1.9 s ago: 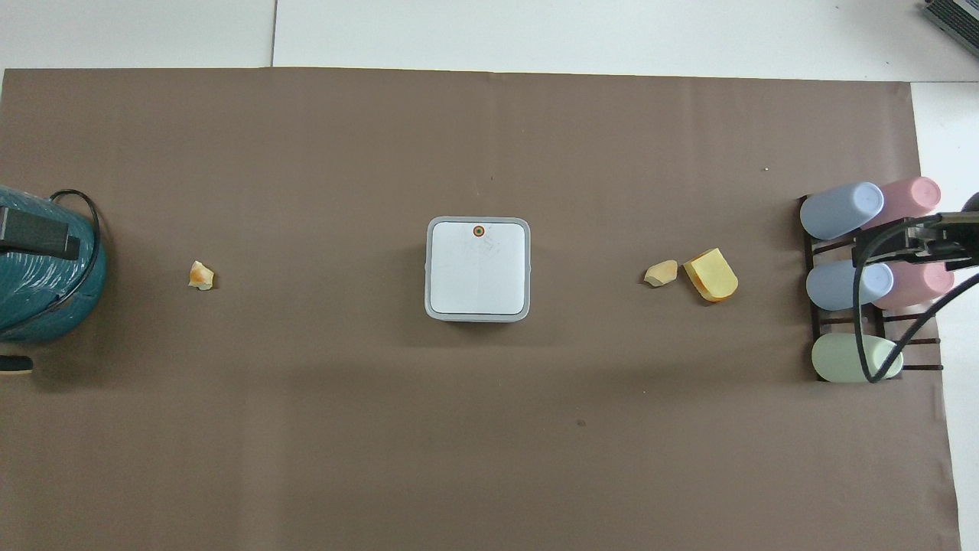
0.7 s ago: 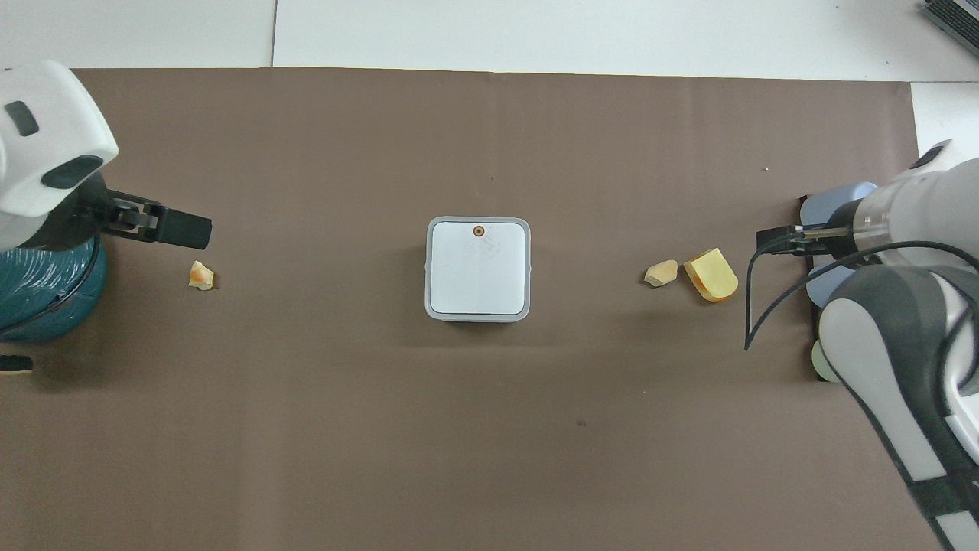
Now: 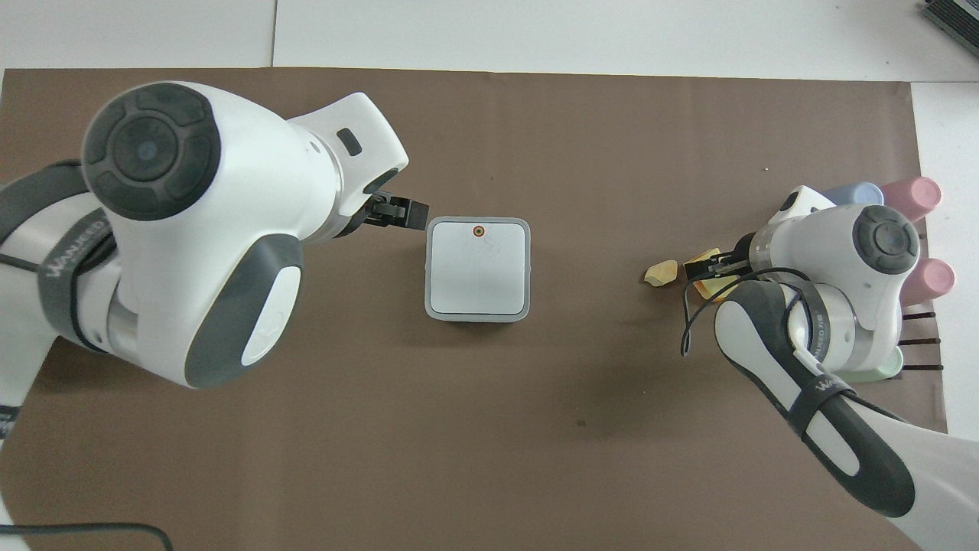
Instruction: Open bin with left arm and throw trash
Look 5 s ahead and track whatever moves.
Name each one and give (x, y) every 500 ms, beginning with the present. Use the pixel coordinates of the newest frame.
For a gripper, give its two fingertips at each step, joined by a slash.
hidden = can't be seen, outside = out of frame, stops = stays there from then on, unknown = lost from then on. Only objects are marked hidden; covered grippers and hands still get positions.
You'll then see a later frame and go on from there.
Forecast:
white bin lid: (477, 268) (477, 268) (477, 268) (477, 268) (477, 268) (477, 289) (477, 298) stops
large yellow sponge chunk: (711, 275) (711, 275) (722, 258) (732, 231) (697, 225) (640, 220) (539, 236) (483, 256) (488, 269) (496, 277) (496, 277)
robot's left gripper: (410, 212)/(337, 198) (447, 201)/(413, 196) (465, 214)/(464, 214) (470, 227)/(470, 227) (470, 234)/(469, 234) (418, 266)/(417, 266) (322, 239)/(321, 239) (281, 222)/(258, 220) (215, 238)/(168, 230) (208, 269)/(165, 260) (197, 271)/(190, 270)
robot's right gripper: (741, 257)/(692, 269) (728, 264)/(692, 273) (713, 263)/(707, 264) (736, 215)/(731, 215) (690, 210)/(685, 210) (648, 211)/(643, 209) (543, 211)/(539, 209) (496, 254)/(485, 246) (510, 264)/(472, 239) (569, 232)/(514, 205) (681, 228)/(622, 226)

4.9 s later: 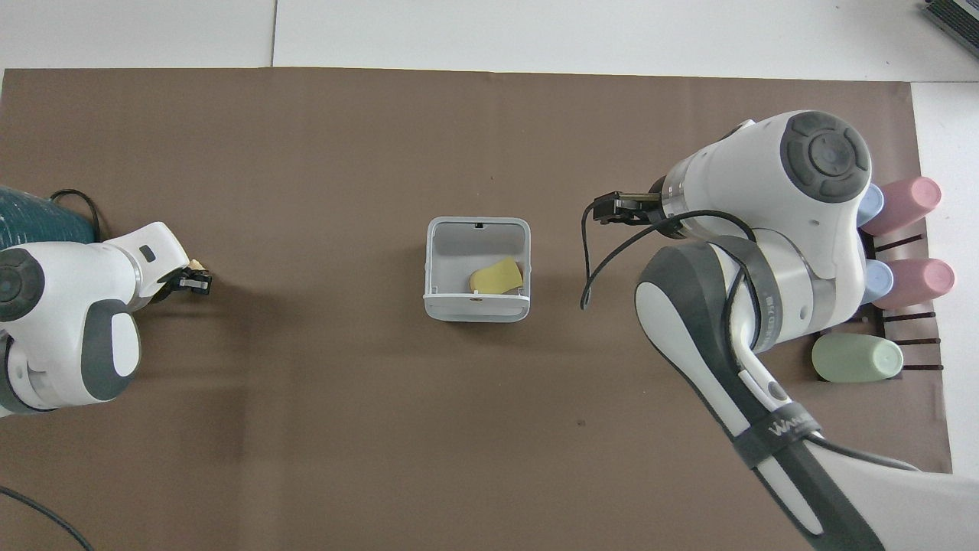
small yellow scrap: hidden hidden (660, 272) (660, 272) (661, 271) hidden (621, 249) (570, 249) (511, 249) hidden (493, 306)
small orange-and-cream scrap: (199, 274) (211, 240) (258, 221) (352, 230) (431, 248) hidden hidden hidden (451, 251) stops
robot's left gripper: (203, 273)/(185, 270) (199, 248)/(195, 247) (250, 211)/(247, 211) (360, 231)/(356, 231) (431, 241)/(428, 241) (470, 246)/(428, 250) (476, 249)/(417, 254) (437, 247)/(375, 249) (293, 239)/(222, 234) (196, 230)/(118, 225) (141, 228)/(55, 220)
robot's right gripper: (667, 222)/(606, 217) (699, 257)/(645, 247) (691, 287)/(642, 268) (677, 282)/(646, 269) (662, 274)/(656, 271) (672, 240)/(667, 239) (645, 240)/(640, 239) (568, 238)/(564, 235) (500, 258)/(491, 249) (514, 271)/(481, 240) (505, 273)/(461, 231)

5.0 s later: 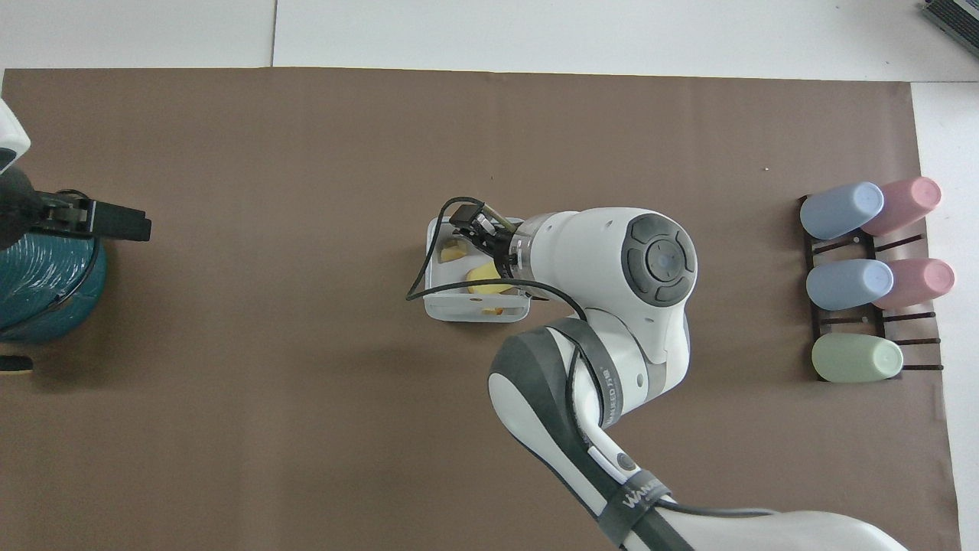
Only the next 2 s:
robot's left gripper: (140, 227)/(53, 220) (120, 240)/(32, 235) (111, 242)/(23, 238) stops
robot's right gripper: (504, 273)/(460, 231) (596, 214)/(539, 188) (782, 198)/(710, 189) (955, 238)/(868, 233) (960, 251)/(873, 248)

